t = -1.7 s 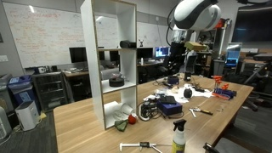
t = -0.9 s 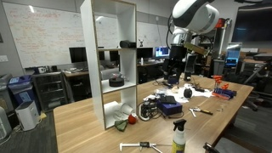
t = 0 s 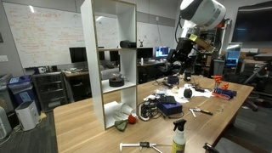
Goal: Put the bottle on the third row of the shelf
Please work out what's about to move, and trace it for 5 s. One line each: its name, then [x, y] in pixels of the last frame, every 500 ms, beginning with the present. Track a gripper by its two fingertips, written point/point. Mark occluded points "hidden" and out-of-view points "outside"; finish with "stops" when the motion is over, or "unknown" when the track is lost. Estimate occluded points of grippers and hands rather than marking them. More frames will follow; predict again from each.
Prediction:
white spray bottle with yellow label: [179, 141] [179, 141] [179, 141] [179, 141] [179, 141] [179, 141] [178, 140] [177, 140] [175, 138] [172, 131] [172, 113]
gripper: [181, 75]/[169, 71] [187, 82]/[174, 77] [194, 99]/[179, 94] [194, 109]/[179, 105] [189, 120]/[175, 115] [186, 129]/[171, 122] [187, 138]/[172, 131] [183, 141]/[174, 137] [179, 142]/[178, 141] [176, 135]/[176, 135] [177, 118]/[177, 118]

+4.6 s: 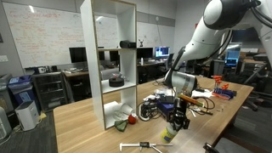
white spray bottle with yellow label: [171, 130] [173, 108] [172, 81] [163, 59] [158, 44] [154, 36] [142, 30] [130, 29] [123, 30] [115, 31] [111, 35]
gripper: [176, 133]/[176, 133] [179, 113]/[178, 113] [179, 85]/[178, 85] [171, 62]/[171, 62] [166, 49]/[166, 49] [164, 40]/[164, 40] [153, 33]/[153, 33] [144, 32]/[144, 33] [135, 37]/[135, 37] [126, 37]/[125, 37] [120, 41]/[120, 41]

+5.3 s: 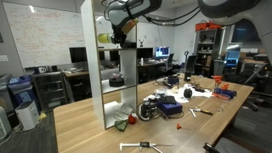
white spray bottle with yellow label: [109, 38] [108, 41] [109, 43] stops
gripper: [119, 43]/[119, 44] [117, 45]/[117, 46] [119, 42]/[115, 45] [120, 36]/[114, 42] [121, 31]/[114, 38] [123, 27]/[116, 33] [133, 24]/[124, 29] [151, 25]/[142, 31] [170, 44]/[161, 49] [190, 47]/[180, 50] [196, 46]/[185, 50]

